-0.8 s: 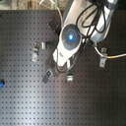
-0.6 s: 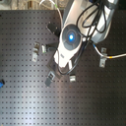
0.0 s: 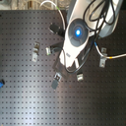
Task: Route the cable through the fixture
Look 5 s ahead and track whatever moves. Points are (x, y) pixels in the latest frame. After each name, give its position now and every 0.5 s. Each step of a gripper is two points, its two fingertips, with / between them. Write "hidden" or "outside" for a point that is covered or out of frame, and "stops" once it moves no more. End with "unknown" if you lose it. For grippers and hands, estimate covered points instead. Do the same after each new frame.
white cable with colored bands: (83, 39) (83, 40) (82, 40) (81, 41) (81, 43) (79, 45) (79, 45) (79, 48) (80, 49) (77, 47) (76, 46)
robot's right gripper: (73, 48)/(74, 46) (72, 47)/(73, 46) (71, 47)/(72, 46) (71, 47)/(72, 46) (70, 46)/(71, 46) (68, 45)/(69, 46) (67, 44)/(68, 45) (72, 44)/(73, 45) (73, 43)/(74, 44) (67, 41)/(68, 42) (66, 42)/(67, 42)

